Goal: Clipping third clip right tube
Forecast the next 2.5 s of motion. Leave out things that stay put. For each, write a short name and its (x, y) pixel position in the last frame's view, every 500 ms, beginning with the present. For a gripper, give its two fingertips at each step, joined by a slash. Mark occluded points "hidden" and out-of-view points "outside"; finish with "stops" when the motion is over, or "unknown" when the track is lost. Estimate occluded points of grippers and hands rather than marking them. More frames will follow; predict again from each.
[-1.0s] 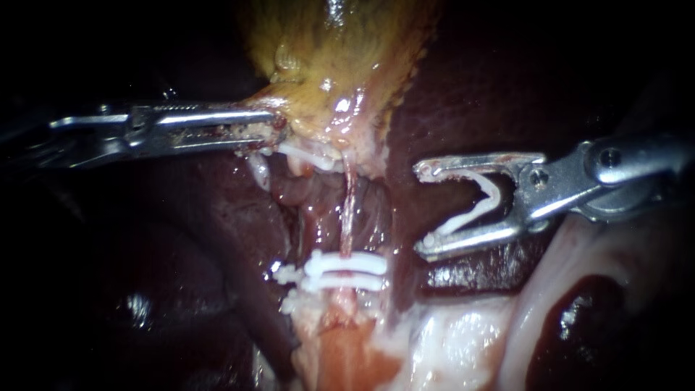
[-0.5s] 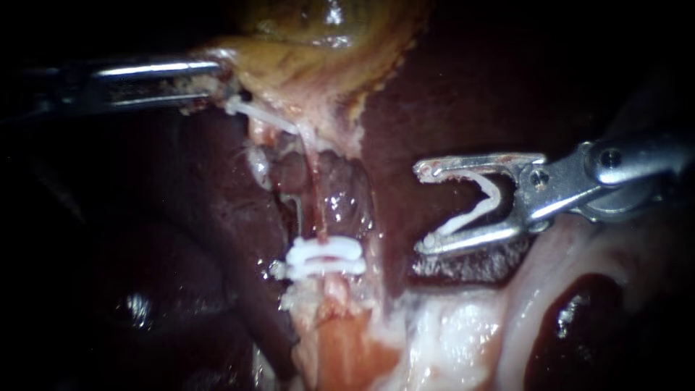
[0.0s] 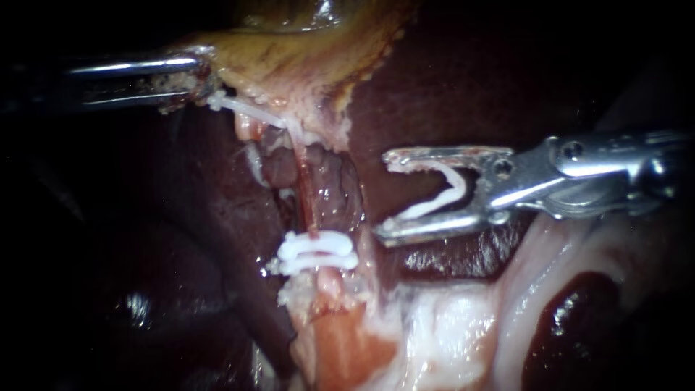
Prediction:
white surgical clip: (430, 191) (362, 186) (317, 184) (286, 179) (280, 172) (277, 172)
right gripper: (384, 157)/(377, 234) (325, 159)/(309, 222) (277, 159)/(263, 217) (241, 156)/(230, 209) (229, 158)/(225, 194) (226, 168)/(228, 185)

